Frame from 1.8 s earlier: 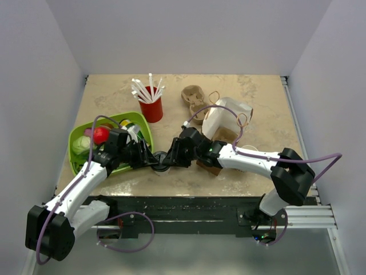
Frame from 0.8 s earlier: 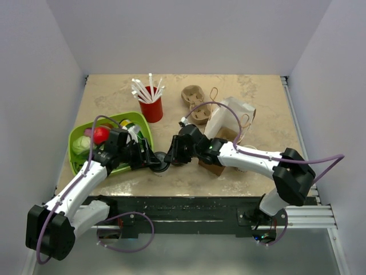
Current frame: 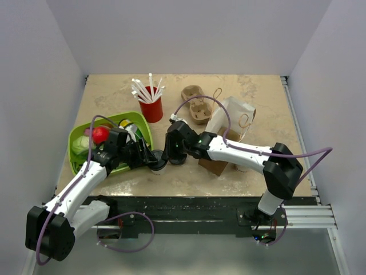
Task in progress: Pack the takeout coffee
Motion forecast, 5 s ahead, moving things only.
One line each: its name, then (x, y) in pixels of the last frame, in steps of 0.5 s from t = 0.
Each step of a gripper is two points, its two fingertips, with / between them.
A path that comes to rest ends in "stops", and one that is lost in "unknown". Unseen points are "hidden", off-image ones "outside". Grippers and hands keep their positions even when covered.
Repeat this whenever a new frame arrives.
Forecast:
robot's left gripper: (148, 164)/(157, 160) (148, 163)/(157, 159) (147, 158)/(160, 153) (143, 158)/(156, 153) (147, 160)/(155, 157) (149, 158)/(155, 155) (149, 158)/(154, 155) (148, 159)/(156, 156) (149, 160)/(159, 157) (151, 161)/(156, 159) (153, 162)/(159, 161)
robot's right gripper: (165, 158)/(169, 157) (165, 155)/(171, 153) (161, 151)/(173, 147) (160, 152)/(164, 151) (160, 157)/(162, 157) (159, 150)/(161, 149) (163, 155)/(164, 155) (159, 150)/(169, 146) (163, 153)/(172, 149) (168, 157)/(169, 157) (171, 159)/(172, 159)

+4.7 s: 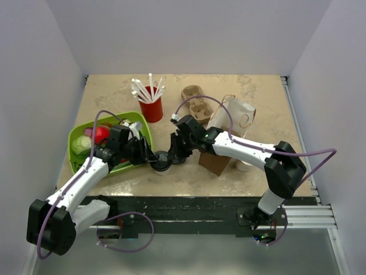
white coffee cup with black lid: (161, 163) (165, 163) (166, 163) (165, 163) (165, 163) (165, 163) (165, 163) (168, 163) (171, 162) (171, 162) (169, 150)
black plastic lid: (177, 156) (178, 155) (178, 155) (178, 155) (178, 155) (178, 155) (178, 155) (178, 154) (179, 147) (181, 144) (181, 143)
robot's left gripper: (151, 161)/(157, 159) (151, 164)/(160, 161) (150, 163)/(163, 160) (141, 152)/(157, 149) (139, 155)/(154, 151) (150, 157)/(162, 155) (156, 158)/(161, 157) (159, 158)/(162, 158) (162, 159)/(162, 159) (162, 158)/(162, 158) (159, 147)/(159, 147)
robot's right gripper: (170, 158)/(171, 158) (172, 159)/(175, 159) (167, 151)/(176, 148) (169, 155)/(175, 150) (170, 142)/(181, 135) (218, 95)/(243, 97) (231, 104)/(257, 106) (233, 107)/(259, 108) (234, 108)/(259, 109) (234, 108)/(260, 110) (237, 104)/(263, 107)

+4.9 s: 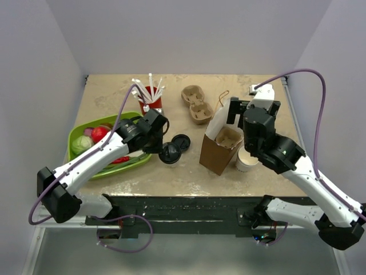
white coffee cup with black lid: (170, 155) (165, 137) (163, 125) (167, 120) (179, 106) (203, 90) (207, 115) (212, 130) (212, 139) (213, 147) (213, 156)
brown paper bag: (226, 136) (226, 136) (226, 136) (220, 141) (216, 145) (216, 145) (216, 145) (216, 145) (216, 145) (216, 146) (215, 148)
robot's left gripper: (161, 151)/(161, 151) (153, 133)/(153, 133) (152, 126)/(152, 126) (156, 122)/(156, 122) (153, 103)/(153, 103) (189, 87)/(189, 87) (190, 103)/(190, 103) (206, 119)/(206, 119) (210, 126)/(210, 126) (217, 138)/(217, 138) (218, 151)/(218, 151)
robot's right gripper: (235, 106)/(261, 108) (248, 102)/(273, 107) (248, 116)/(259, 118) (237, 119)/(237, 119) (226, 117)/(239, 116) (251, 103)/(275, 109) (255, 107)/(280, 113) (252, 110)/(277, 115) (261, 111)/(287, 118) (258, 117)/(283, 124) (256, 119)/(281, 124)

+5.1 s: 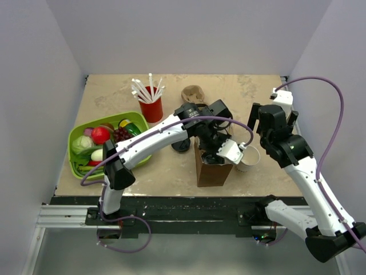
white coffee cup with black lid: (213, 157) (213, 164) (213, 167) (213, 168) (214, 168) (217, 171) (219, 172) stops
brown paper bag: (214, 149) (214, 154) (214, 156) (214, 156) (215, 156) (216, 159) stops
robot's left gripper: (218, 153)/(218, 153) (218, 165)/(218, 165) (217, 169)/(217, 169) (217, 170)/(217, 170) (219, 168)/(216, 171) (222, 166)/(217, 173) (223, 162)/(219, 169) (223, 159)/(220, 164) (223, 158)/(220, 162) (225, 150)/(222, 155) (225, 131)/(224, 135)

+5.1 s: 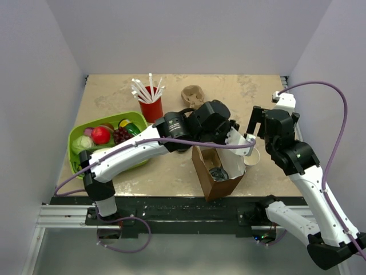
white wrapped straw: (152, 93) (152, 93) (152, 93) (152, 93) (152, 93) (159, 88) (183, 78) (202, 93) (209, 116) (206, 142) (205, 154)
robot's left gripper: (225, 122)/(224, 126) (140, 35)/(151, 36) (141, 60)/(151, 59) (147, 72)/(155, 72) (151, 75)/(151, 75) (143, 53)/(143, 53) (179, 44)/(179, 44) (204, 64)/(204, 64) (218, 92)/(218, 92) (213, 93)/(226, 112) (182, 59)/(205, 67)

